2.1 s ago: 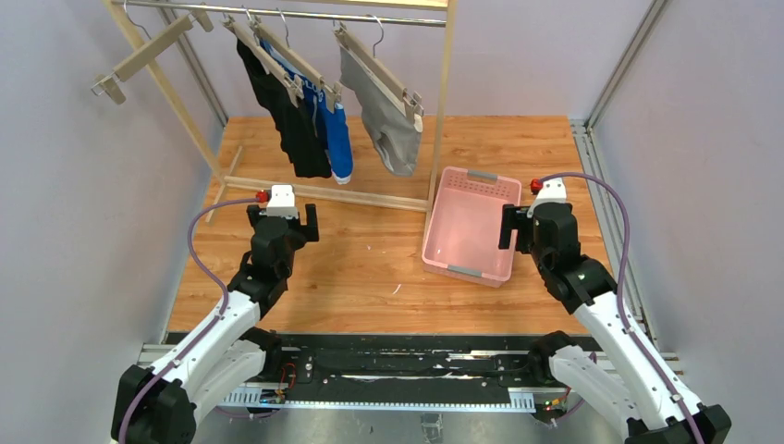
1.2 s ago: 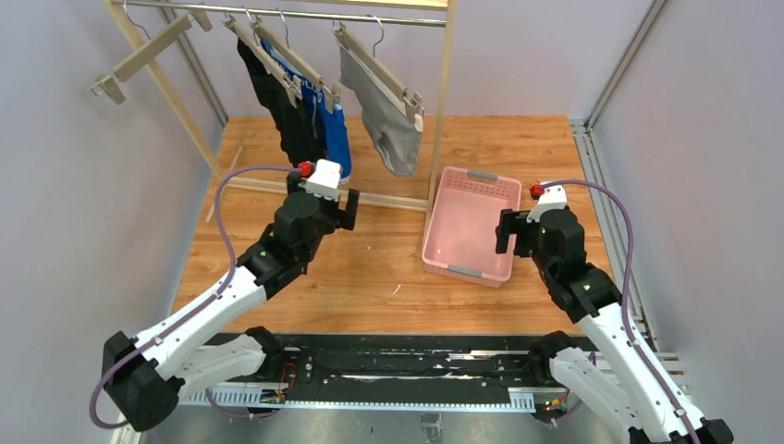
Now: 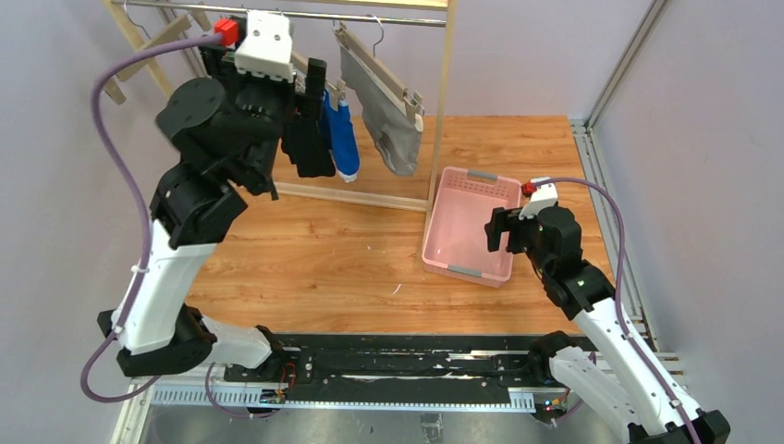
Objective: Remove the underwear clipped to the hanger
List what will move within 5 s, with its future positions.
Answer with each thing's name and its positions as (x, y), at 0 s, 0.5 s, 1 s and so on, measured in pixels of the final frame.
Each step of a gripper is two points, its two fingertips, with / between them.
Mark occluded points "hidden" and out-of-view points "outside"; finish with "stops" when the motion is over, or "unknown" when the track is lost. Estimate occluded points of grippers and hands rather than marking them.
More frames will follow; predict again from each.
black underwear: (293, 117) (292, 116) (290, 115) (287, 113) (280, 110) (272, 118) (265, 113) (264, 94) (256, 82) (246, 92) (247, 143)
wooden clip hanger: (267, 56) (267, 56) (266, 56) (263, 56) (256, 56) (249, 58) (245, 58) (243, 51) (235, 48) (225, 58) (227, 107)
blue underwear with white lettering: (325, 112) (324, 112) (322, 112) (321, 112) (320, 113) (314, 112) (318, 111) (315, 113) (307, 113) stops
robot's left gripper: (245, 49)/(307, 62) (219, 44)/(277, 50) (233, 47)/(283, 49) (243, 65)/(291, 66) (237, 72)/(282, 70) (240, 60)/(265, 58) (238, 66)/(267, 64) (249, 70)/(250, 70) (239, 68)/(241, 68) (225, 81)/(226, 81) (232, 129)/(233, 129)
robot's right gripper: (487, 225)/(522, 219) (490, 225)/(525, 219) (491, 227)/(526, 221) (488, 229)/(523, 223) (485, 233)/(519, 227) (481, 237)/(514, 230) (480, 239)/(513, 233) (480, 244)/(512, 238) (477, 251)/(509, 246) (474, 248)/(505, 243) (473, 245)/(504, 240)

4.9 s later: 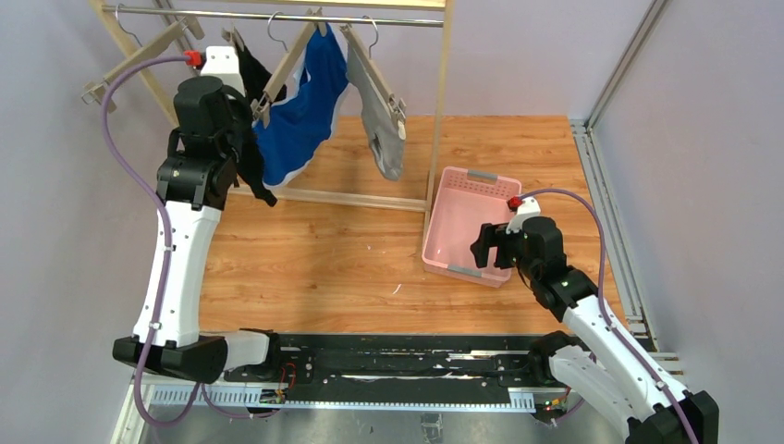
black underwear: (250, 123) (239, 198) (266, 233) (301, 256) (332, 269) (357, 254) (361, 271) (365, 272) (365, 268) (352, 277) (335, 290)
wooden clip hanger: (229, 83) (221, 171) (250, 205) (288, 227) (338, 234) (363, 229) (365, 243) (368, 242) (369, 237) (368, 232) (368, 227)
robot's left gripper: (233, 112)/(235, 112) (221, 188)/(222, 188) (256, 241)/(257, 241) (281, 251)/(281, 252) (321, 246)/(321, 247) (336, 243)/(336, 244) (340, 252)/(340, 253) stops
robot's right gripper: (473, 246)/(504, 241) (471, 241)/(502, 235) (468, 228)/(499, 222) (470, 219)/(502, 212) (463, 203)/(495, 195) (439, 222)/(459, 200) (427, 224)/(434, 196) (424, 231)/(426, 204) (422, 237)/(423, 211) (418, 227)/(418, 222) (416, 231)/(420, 208)

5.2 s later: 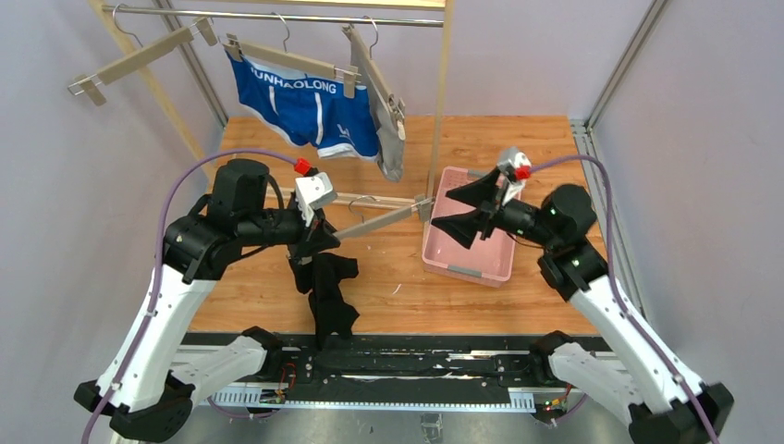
black underwear: (327, 296) (344, 284) (364, 272) (372, 269) (378, 264) (381, 261) (383, 273) (385, 289) stops
wooden clip hanger: (368, 224) (376, 201) (388, 181) (391, 175) (393, 171) (394, 170) (393, 171) (392, 172) (388, 169) (382, 165) (306, 166)
robot's left gripper: (340, 241)/(340, 242) (348, 213)/(348, 214) (366, 209)/(367, 210) (372, 206)/(372, 206) (375, 198)/(375, 199) (360, 193)/(369, 208) (357, 208)/(360, 213) (355, 201)/(365, 218) (367, 196)/(374, 210) (371, 206)/(371, 207) (317, 210)/(318, 211)
robot's right gripper: (433, 218)/(445, 193) (423, 225)/(435, 207) (409, 196)/(415, 174) (396, 183)/(396, 157) (389, 164)/(389, 162) (386, 167)/(386, 165) (388, 168)/(388, 165) (388, 170)/(388, 168) (386, 172)/(386, 170) (386, 183)/(386, 160) (370, 221)/(382, 198)

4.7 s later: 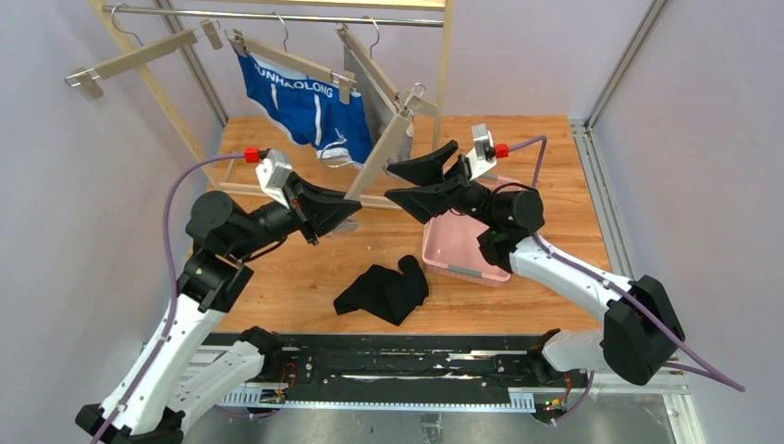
black underwear: (385, 291) (385, 291) (385, 291) (382, 295) (373, 292) (387, 270) (420, 234) (453, 198) (463, 203) (465, 220) (466, 225)
wooden clip hanger: (375, 162) (260, 168) (230, 171) (215, 156) (197, 136) (194, 115) (200, 92) (206, 69) (211, 55) (211, 49) (203, 47)
robot's left gripper: (359, 200)/(359, 201) (269, 218)/(270, 219) (219, 214)/(221, 214) (227, 196)/(228, 195) (216, 180)/(217, 180) (207, 168)/(208, 168) (199, 144)/(200, 144) (207, 118)/(208, 118) (216, 86)/(216, 86) (215, 83)/(216, 83) (208, 69)/(209, 69)
robot's right gripper: (386, 190)/(387, 166) (371, 254)/(386, 228) (400, 287)/(416, 263) (394, 308)/(407, 284) (383, 309)/(395, 286) (398, 299)/(399, 297) (424, 224)/(426, 223) (477, 184)/(479, 183) (474, 208)/(476, 207) (472, 220)/(474, 219) (468, 231)/(470, 230)

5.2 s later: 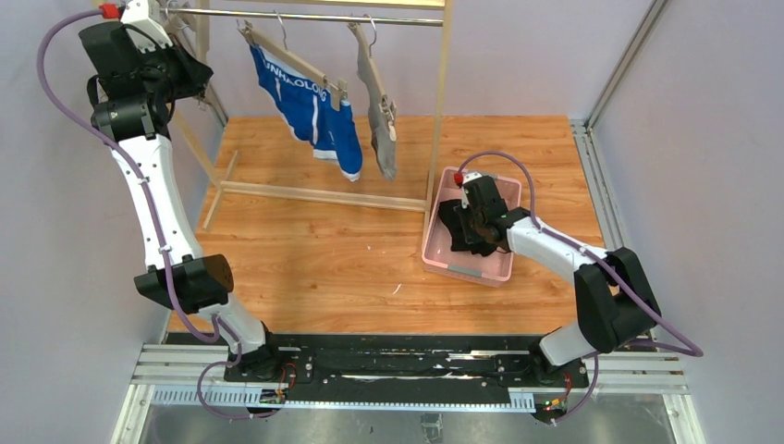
robot's left gripper: (208, 70)/(209, 70) (176, 68)/(199, 65) (174, 75)/(196, 72) (243, 57)/(273, 58) (288, 63)/(326, 63) (287, 70)/(327, 64) (281, 70)/(317, 63) (273, 74)/(298, 70) (284, 74)/(286, 74) (288, 73)/(289, 72) (278, 72)/(279, 72)
robot's right gripper: (469, 232)/(471, 231) (462, 226)/(483, 220) (470, 210)/(493, 203) (477, 210)/(500, 203) (476, 220)/(499, 213) (475, 228)/(495, 221) (474, 228)/(494, 222) (472, 229)/(492, 223) stops

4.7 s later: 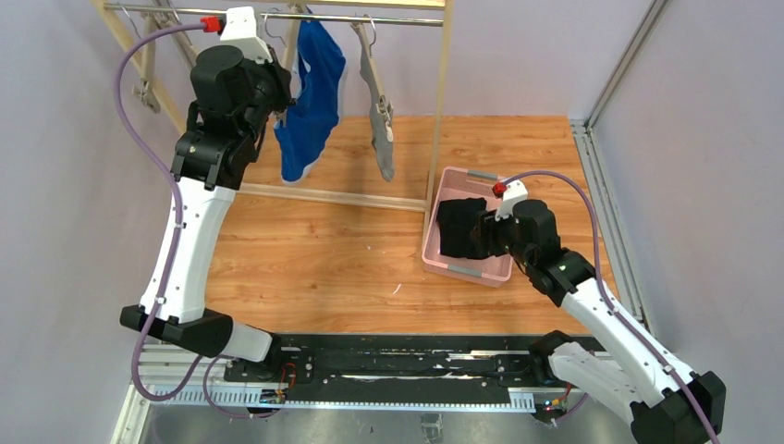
blue underwear with white lettering: (309, 103) (305, 120) (286, 142) (307, 244) (342, 275) (356, 290) (356, 288) (354, 284) (355, 286) (347, 293) (331, 305)
wooden clip hanger: (288, 59) (285, 79) (262, 103) (302, 204) (345, 242) (355, 255) stops
robot's left gripper: (285, 71)/(286, 71) (279, 83)/(280, 83) (260, 128)/(261, 128) (295, 213)/(296, 214) (326, 252)/(326, 252) (331, 265)/(331, 266) stops
robot's right gripper: (472, 233)/(492, 227) (470, 236)/(489, 230) (465, 238)/(487, 231) (453, 222)/(474, 211) (427, 237)/(436, 215) (422, 241)/(423, 218) (426, 249)/(424, 226) (428, 251)/(425, 221) (413, 251)/(409, 223) (406, 235)/(406, 233) (410, 236)/(413, 207)

